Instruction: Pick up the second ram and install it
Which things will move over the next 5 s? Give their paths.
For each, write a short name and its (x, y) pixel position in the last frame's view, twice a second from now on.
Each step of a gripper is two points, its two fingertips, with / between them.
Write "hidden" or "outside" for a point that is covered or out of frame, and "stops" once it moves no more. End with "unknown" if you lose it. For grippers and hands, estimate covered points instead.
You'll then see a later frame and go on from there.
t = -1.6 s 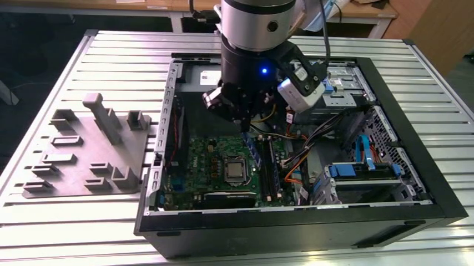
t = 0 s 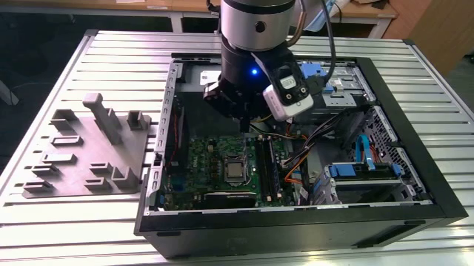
blue RAM stick: (245, 136) (244, 137) (246, 138) (247, 140) (249, 141) (250, 143) (250, 143) (253, 144) (256, 145) (258, 146) (259, 147)
gripper: (245, 132)/(244, 132) (245, 132)/(244, 132) (246, 132)/(245, 132) (249, 134)/(248, 134) (252, 136)/(251, 136) (252, 136)/(251, 136) (252, 136)/(251, 136) (253, 137)/(252, 137) (256, 137)/(255, 137) stops

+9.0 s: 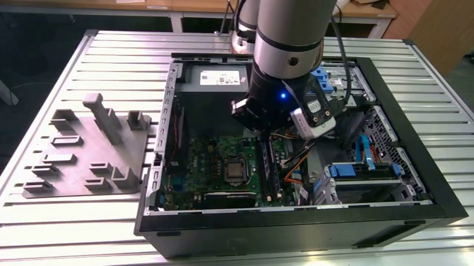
blue RAM stick: (266, 149) (266, 151) (266, 152) (267, 154) (266, 156) (266, 158) (266, 160) (266, 161) (267, 162) stops
gripper: (265, 141)/(264, 141) (265, 142)/(264, 142) (266, 143)/(265, 143) (266, 145)/(265, 145) (266, 146)/(265, 146) (266, 148)/(265, 148) (266, 150)/(265, 150) (265, 151)/(265, 151) (267, 152)/(266, 152) stops

